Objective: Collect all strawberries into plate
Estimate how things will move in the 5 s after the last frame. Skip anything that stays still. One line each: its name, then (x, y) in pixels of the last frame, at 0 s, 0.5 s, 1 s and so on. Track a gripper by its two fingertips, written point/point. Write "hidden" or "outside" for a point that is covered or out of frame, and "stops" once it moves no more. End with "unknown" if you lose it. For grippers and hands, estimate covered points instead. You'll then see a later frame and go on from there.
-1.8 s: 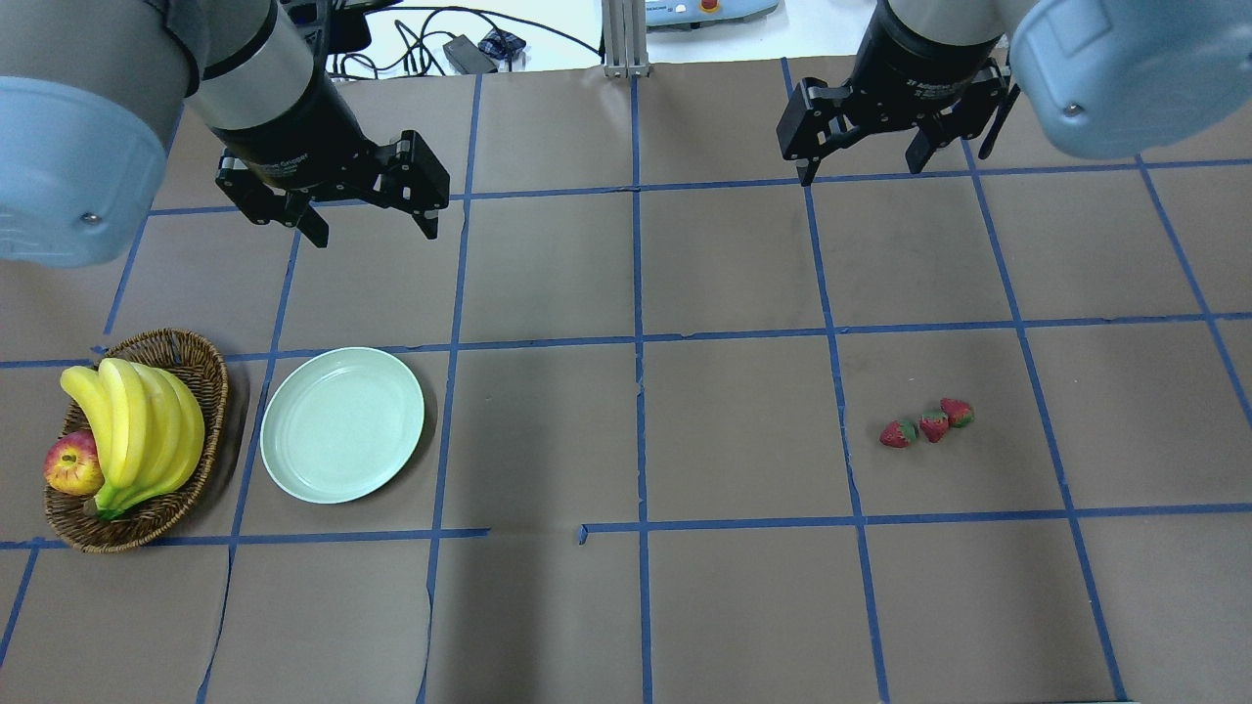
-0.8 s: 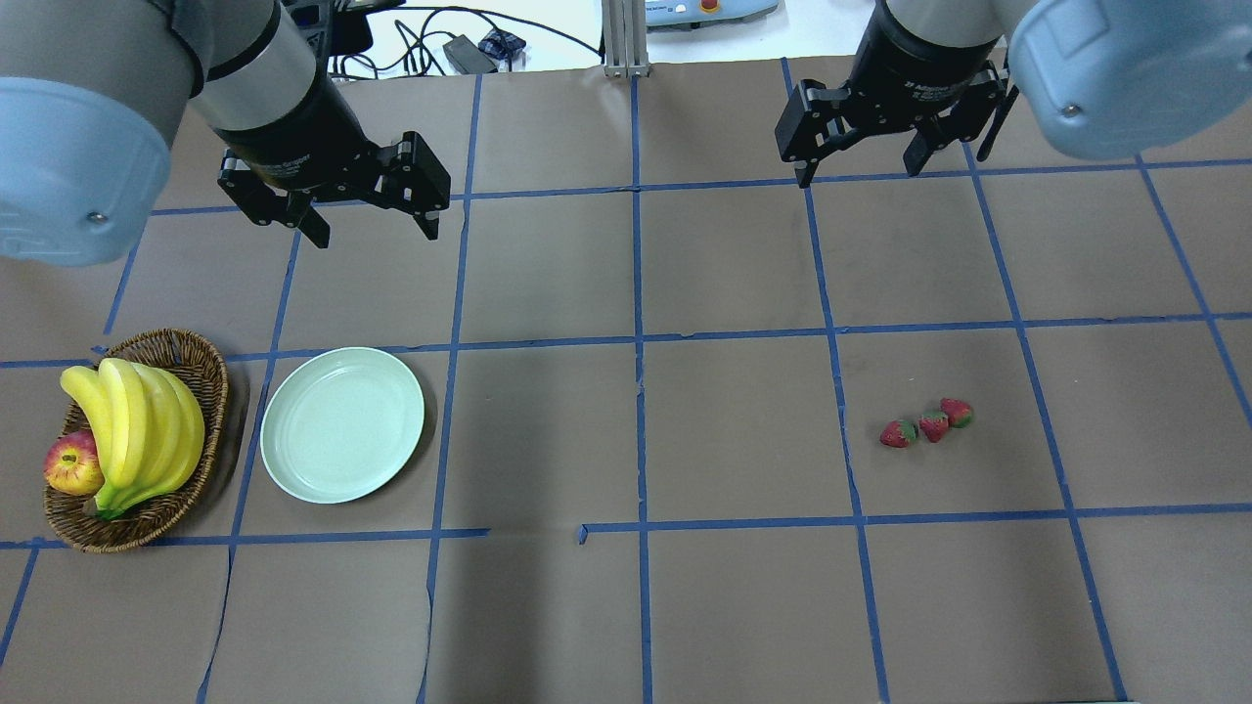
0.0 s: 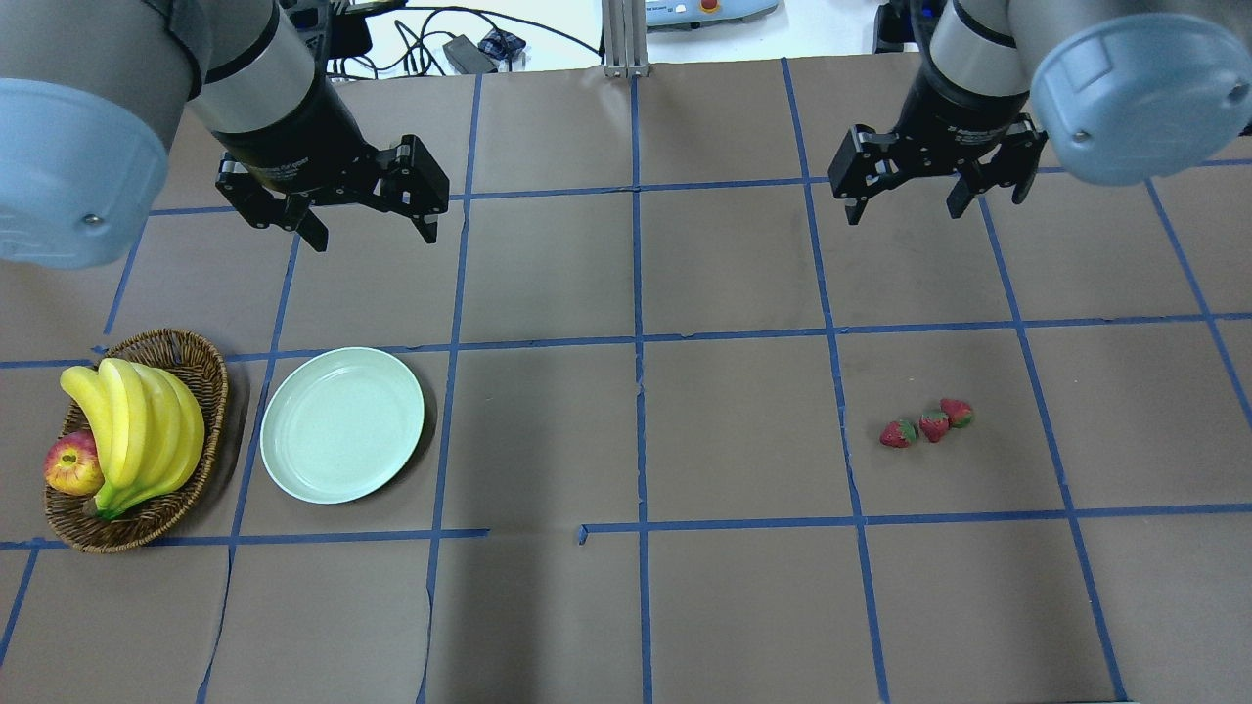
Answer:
red strawberry: (957, 413) (957, 413) (957, 413) (957, 413) (957, 413) (957, 413) (959, 409) (973, 347) (800, 379) (663, 411) (606, 435)
robot's left gripper: (328, 242)/(428, 233) (331, 258)/(431, 249) (334, 263)/(433, 253) stops
robot's right gripper: (852, 216)/(946, 211) (927, 276)/(1014, 286) (951, 327)/(1025, 365) (961, 360)/(1016, 416) (943, 376)/(987, 436) (939, 385)/(979, 444) (944, 395)/(961, 422) (957, 333)/(979, 358) (795, 335)/(825, 348) (639, 413)/(670, 418) (592, 431)/(622, 434)

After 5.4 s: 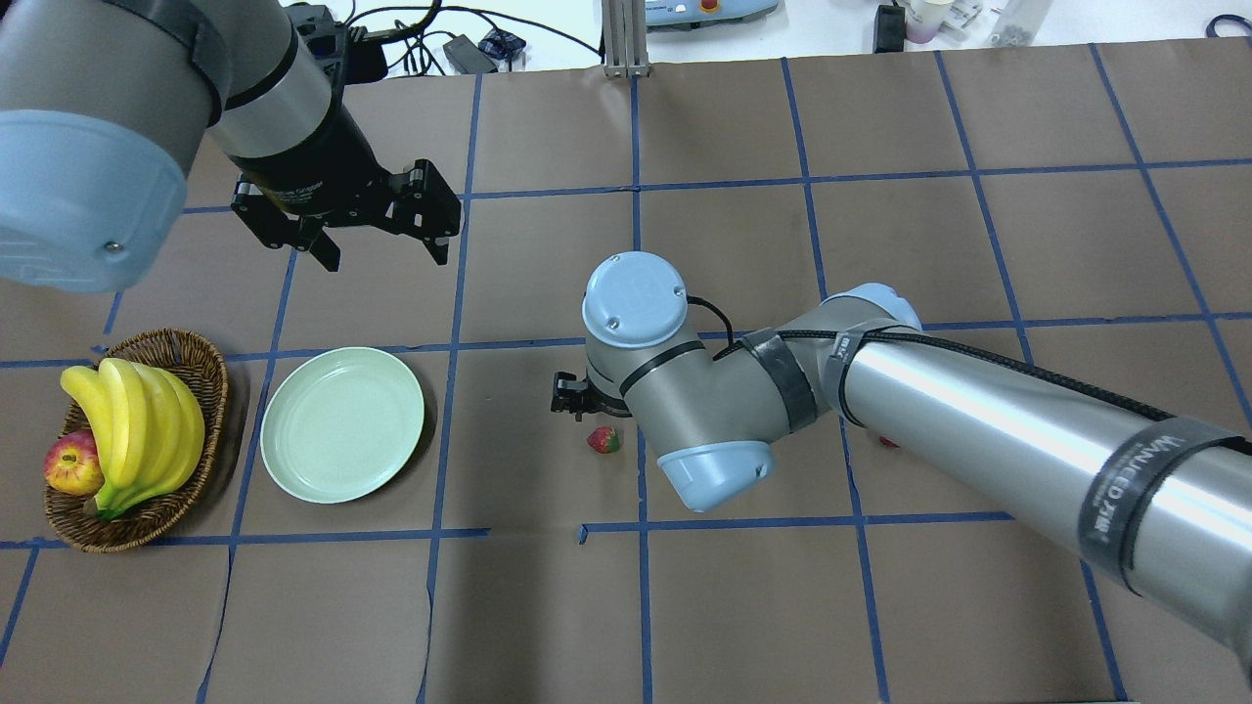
red strawberry: hidden (935, 424) (935, 424) (935, 424) (935, 424) (935, 424) (935, 424) (937, 420) (939, 415) (926, 374) (796, 339)
robot's right gripper: (587, 412)/(651, 417) (723, 371)/(797, 375) (872, 381)/(948, 376) (915, 397)/(993, 409) (920, 382)/(972, 438) (910, 378)/(948, 438) (906, 383)/(943, 440) (909, 394)/(941, 442) (925, 405)/(940, 427) (887, 343)/(906, 361) (712, 353)/(737, 362)

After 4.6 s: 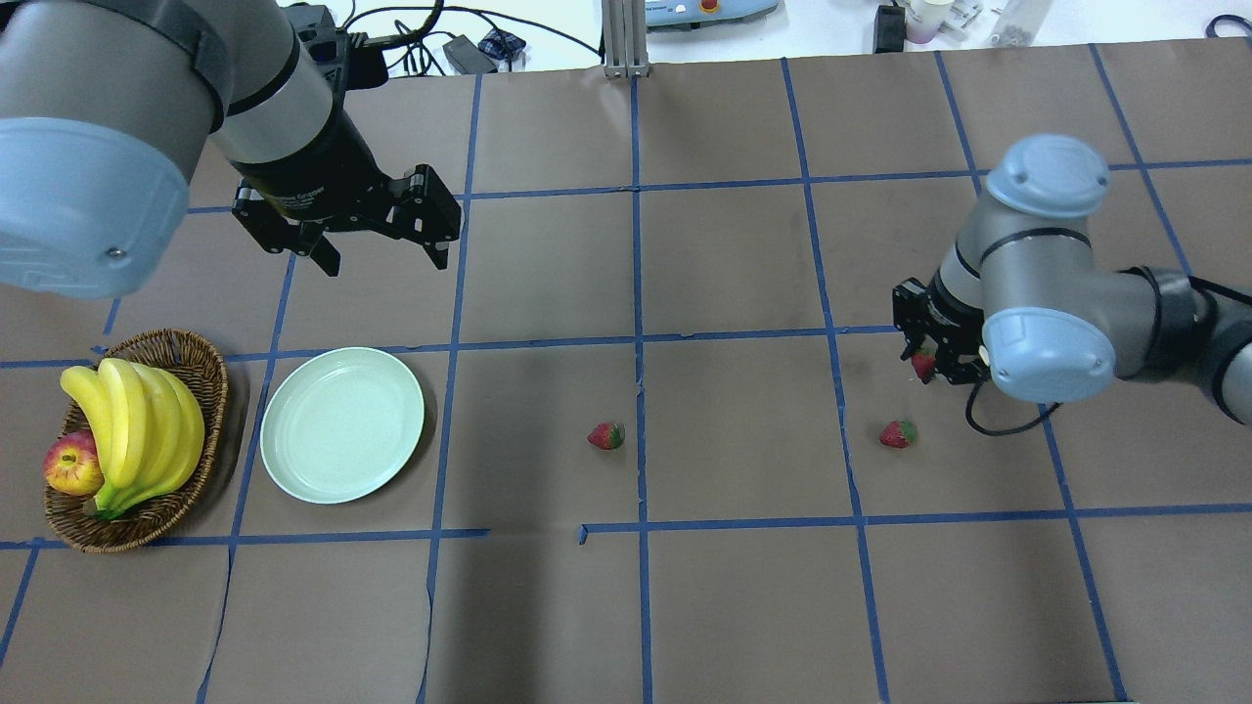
red strawberry: (923, 366) (760, 345) (576, 384) (560, 403) (556, 414) stops
red strawberry: (898, 432) (898, 432) (898, 432) (898, 432) (898, 432) (898, 432) (898, 432) (898, 432) (898, 432) (898, 430) (878, 411)
robot's right gripper: (858, 332)/(879, 349) (676, 364)/(701, 372) (563, 383)/(588, 389) (542, 399)/(570, 406) (559, 369)/(628, 384) (777, 338)/(847, 360) (872, 383)/(940, 419) (872, 400)/(939, 438) (871, 413)/(936, 451) (881, 421)/(922, 447) (888, 408)/(912, 423)

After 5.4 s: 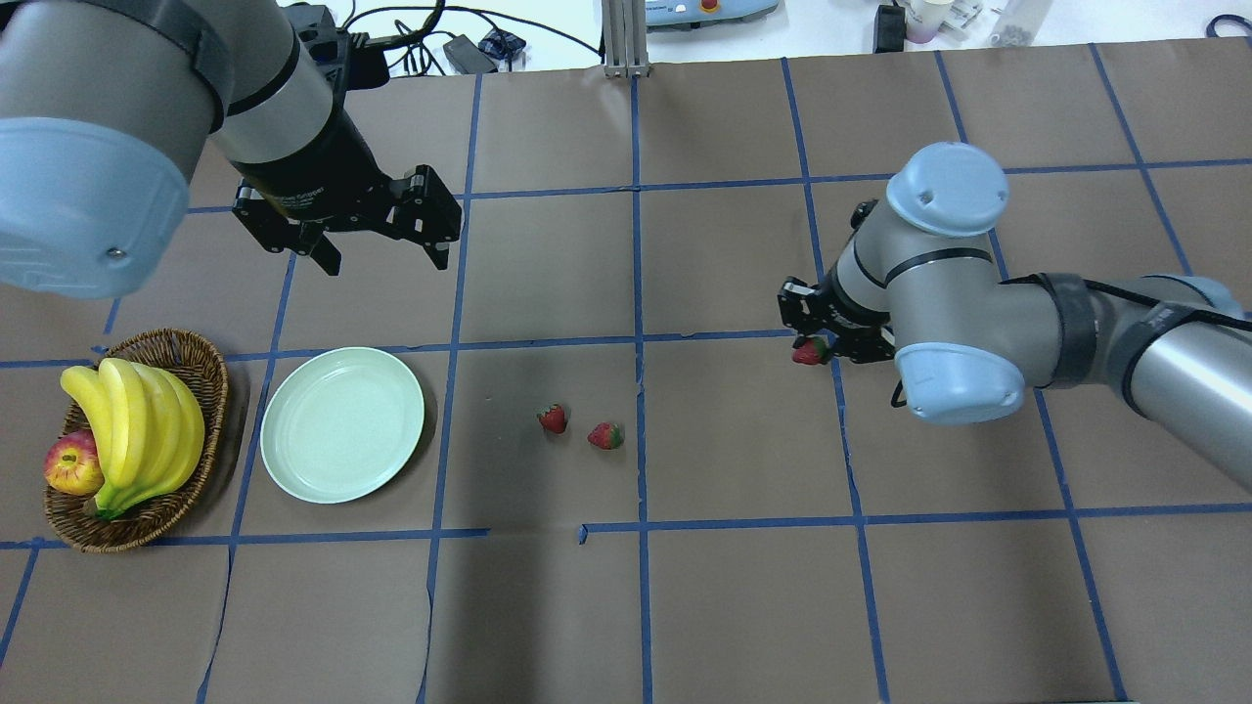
red strawberry: (810, 352) (691, 393) (573, 435) (515, 457) stops
robot's right gripper: (806, 346)/(830, 359) (613, 373)/(638, 383) (508, 429)/(533, 438) (509, 460)/(534, 469) (496, 452)/(560, 473) (583, 401)/(655, 420) (745, 347)/(831, 348) (841, 272)/(944, 270) (865, 234)/(972, 230) (824, 221)/(927, 221) (821, 230)/(926, 229)

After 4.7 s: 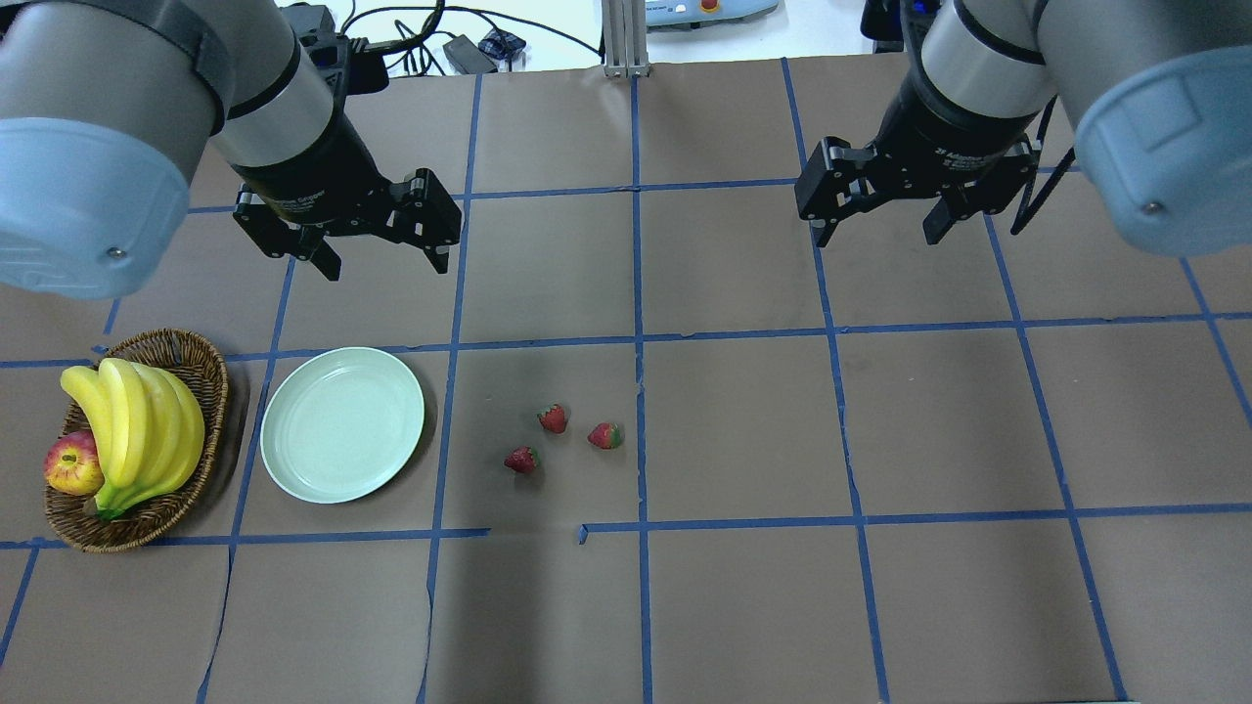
red strawberry: (522, 460) (522, 460) (522, 460) (522, 460) (522, 460) (522, 460) (522, 460) (523, 457) (508, 449) (430, 437) (352, 425)
robot's left gripper: (341, 272)/(440, 264) (341, 272)/(440, 264) (343, 273)/(441, 264) (388, 311)/(477, 302) (457, 370)/(533, 362) (491, 432)/(556, 431) (493, 452)/(556, 454) (501, 458)/(548, 460) (505, 446)/(533, 448) (389, 422)/(418, 425) (343, 437)/(371, 441)
robot's right gripper: (821, 235)/(923, 234) (827, 197)/(933, 195) (830, 174)/(938, 169) (832, 191)/(939, 183) (850, 218)/(959, 208) stops

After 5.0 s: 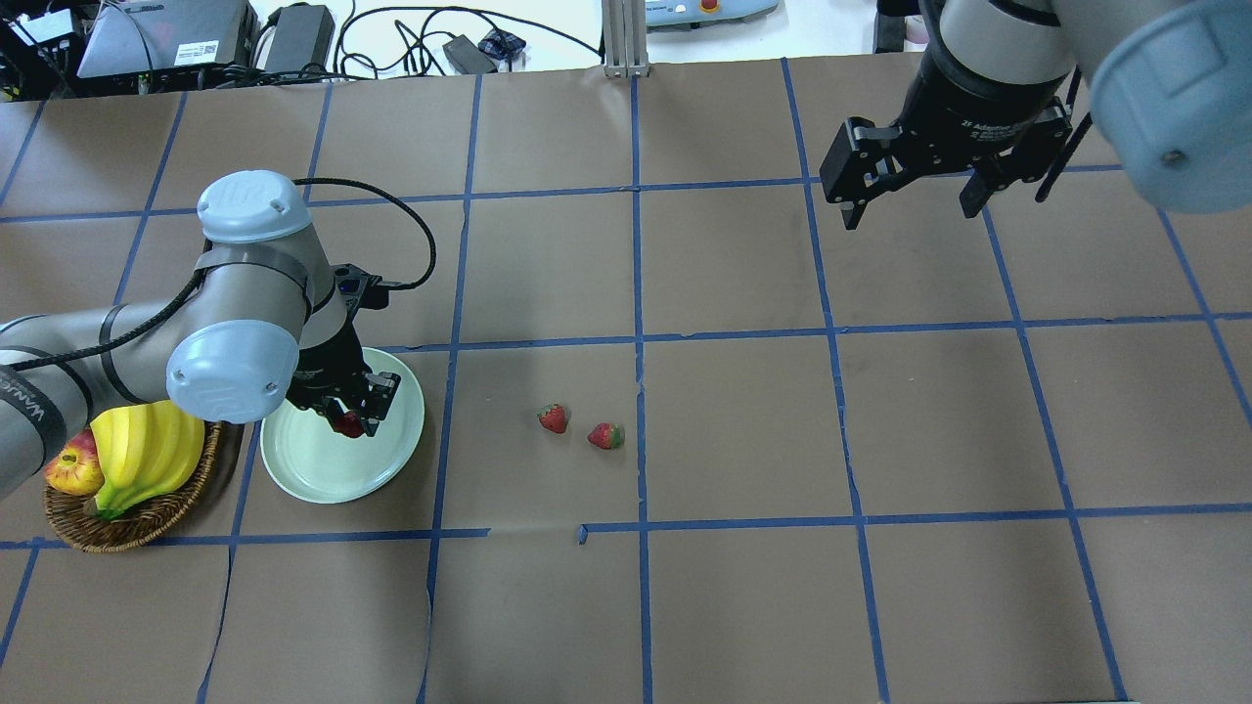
red strawberry: (554, 418) (554, 418) (554, 418) (554, 418) (553, 418) (534, 418) (469, 418) (405, 418) (389, 418) stops
red strawberry: (350, 424) (365, 464) stops
robot's left gripper: (343, 438)/(372, 441) (364, 424)/(422, 426) (454, 394)/(525, 388) (515, 408)/(576, 393) (527, 431)/(572, 420) (530, 407)/(553, 404) (430, 402)/(455, 402) (373, 416)/(399, 417) (384, 417)/(454, 414) (506, 388)/(579, 374) (561, 416)/(629, 401)

